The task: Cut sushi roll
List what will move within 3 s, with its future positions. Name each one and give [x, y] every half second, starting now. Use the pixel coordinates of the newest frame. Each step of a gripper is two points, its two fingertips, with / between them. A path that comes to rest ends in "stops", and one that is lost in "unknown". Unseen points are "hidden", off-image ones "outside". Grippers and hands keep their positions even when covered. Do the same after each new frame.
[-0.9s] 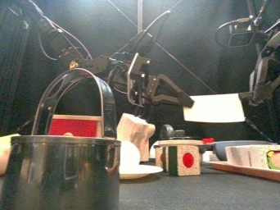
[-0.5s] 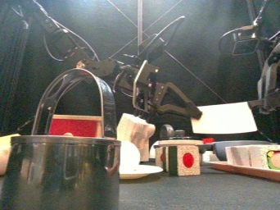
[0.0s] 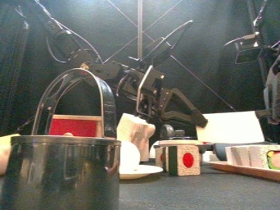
toy cleaver with white blade: [234, 127] [234, 129] [235, 130] [235, 135] [236, 140] [238, 146] [237, 148]
left gripper: [206, 125]/[203, 122] [206, 125]/[204, 122] [207, 128]/[204, 125] [208, 133]/[205, 131] [208, 137]/[206, 135] [210, 143]/[207, 140] [210, 145]/[207, 142]
right gripper: [272, 120]/[269, 114] [274, 123]/[270, 117] [274, 125]/[271, 119] [275, 130]/[271, 123] [276, 135]/[273, 129] [278, 140]/[276, 134] [278, 143]/[276, 136]

